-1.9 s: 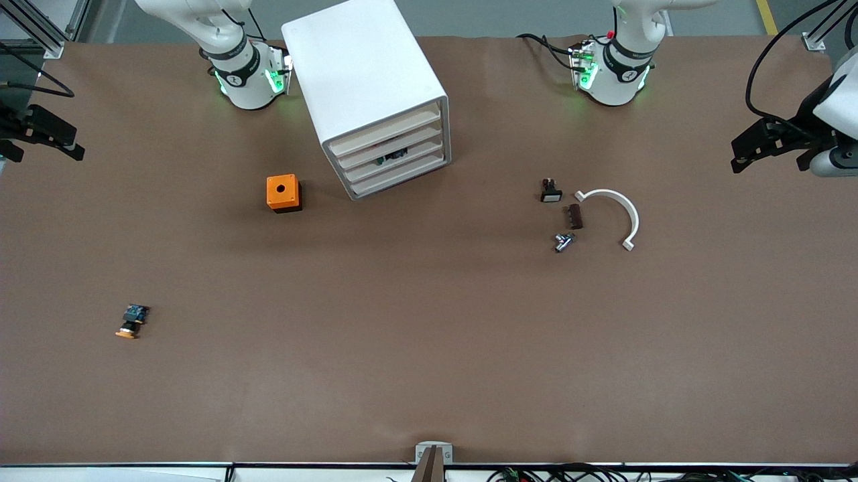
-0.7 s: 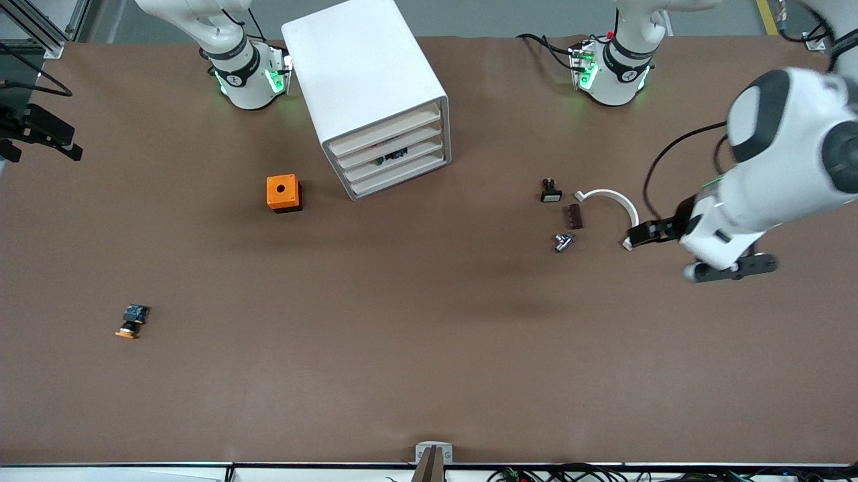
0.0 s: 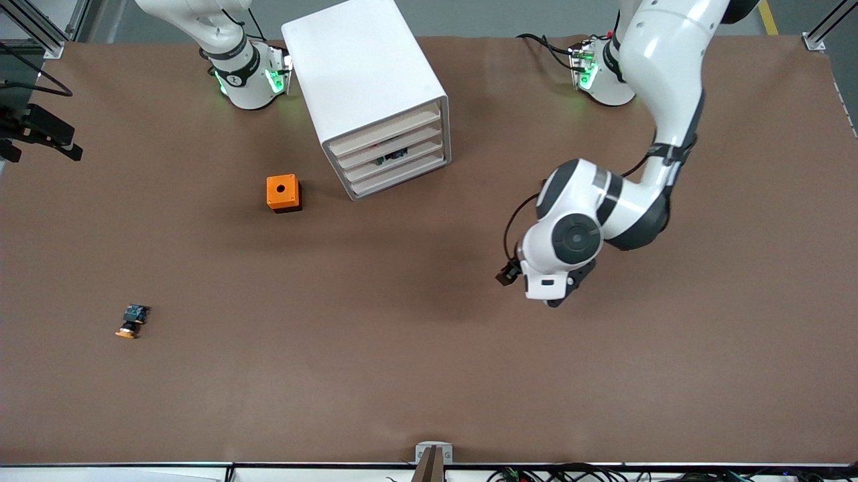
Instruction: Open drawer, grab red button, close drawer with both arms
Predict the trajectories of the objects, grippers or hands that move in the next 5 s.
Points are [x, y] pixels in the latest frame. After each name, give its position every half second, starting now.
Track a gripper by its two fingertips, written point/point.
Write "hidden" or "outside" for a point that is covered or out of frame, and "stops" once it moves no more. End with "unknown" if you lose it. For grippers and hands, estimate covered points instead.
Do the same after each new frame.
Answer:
white drawer: [373, 115] [373, 115] [373, 115] [373, 115] [373, 115] [373, 115] [373, 115] [374, 117] [388, 140] [405, 173] [405, 174]
red push button: hidden hidden hidden hidden hidden hidden hidden hidden [403, 164] [420, 197] [420, 201]
robot's left gripper: [505, 271]/[532, 243] [457, 268]/[463, 232] [430, 253]/[426, 217] [407, 216]/[399, 186] [408, 171]/[405, 151] [402, 159]/[400, 144] [399, 152]/[396, 142] [397, 148]/[396, 144] [417, 183]/[416, 179] [434, 216]/[433, 211] [447, 241]/[444, 216]
robot's right gripper: [22, 158]/[79, 156] [21, 158]/[79, 156] [20, 157]/[77, 156] [18, 157]/[76, 155] [17, 157]/[74, 155] [21, 160]/[78, 159] [63, 207]/[113, 207] [69, 220]/[117, 224] [163, 220]/[206, 235] [281, 197]/[318, 220] [363, 183]/[394, 208]

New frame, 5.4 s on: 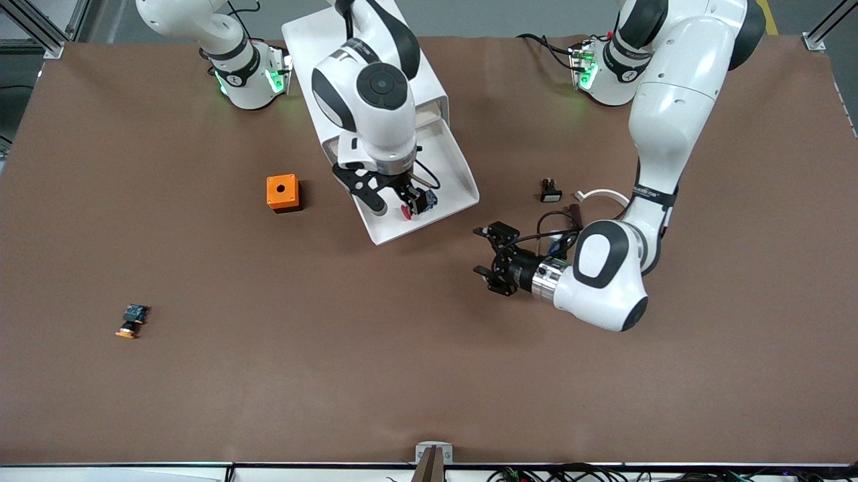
white drawer: [405, 175] [405, 175] [405, 175] [405, 175] [405, 175] [405, 175] [401, 168] [392, 151] [381, 130] [373, 116] [373, 115]
red push button: [420, 204] [420, 205] [420, 205] [420, 202] [420, 200] [363, 228] [270, 272] [200, 305] [183, 318] [184, 326] [176, 327]
robot's left gripper: [474, 266]/[474, 231] [506, 280]/[511, 244] [510, 275]/[520, 240] [503, 277]/[516, 241] [479, 280]/[497, 247] [455, 275]/[484, 253] [406, 243]/[441, 229] [387, 214]/[421, 201] [376, 187]/[409, 175] [366, 167]/[399, 154] [400, 216]/[432, 198]
robot's right gripper: [382, 183]/[411, 209] [397, 192]/[423, 219] [404, 188]/[429, 214] [412, 186]/[433, 208] [419, 193]/[431, 205] [376, 209]/[391, 219] [271, 254]/[289, 261] [191, 292]/[208, 295] [179, 308]/[194, 311] [182, 315]/[197, 318] [173, 316]/[187, 319]

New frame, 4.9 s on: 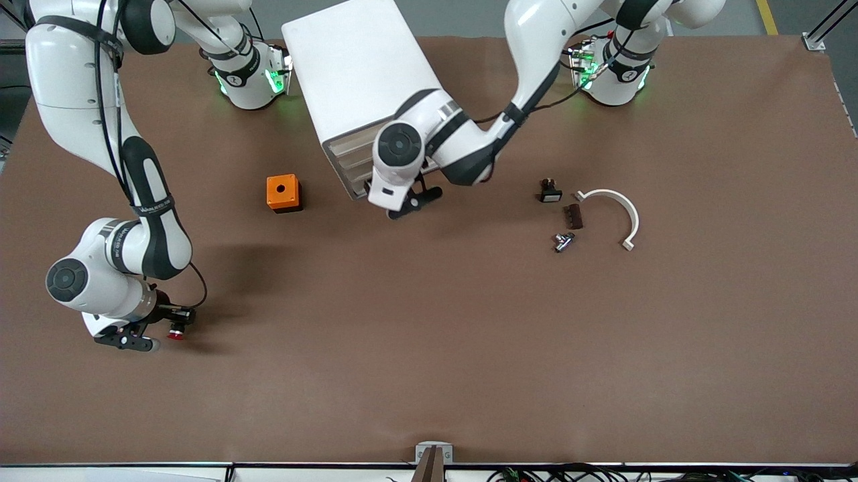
robot's left gripper: [380, 191]/[412, 175] [466, 275]/[499, 251] [591, 288]/[633, 268] [676, 250]/[728, 237] [708, 194]/[766, 187] [713, 152]/[769, 147] [713, 147]/[769, 142] [716, 144]/[773, 139] [723, 143]/[780, 137] stops
robot's right gripper: [175, 316]/[190, 318] [169, 317]/[184, 319] [154, 321]/[186, 326] [146, 316]/[182, 320] [114, 271]/[155, 274] [75, 231]/[120, 231] [68, 217]/[115, 218] [51, 218]/[100, 218] [20, 203]/[74, 202] [8, 192]/[63, 191] [5, 168]/[60, 167]

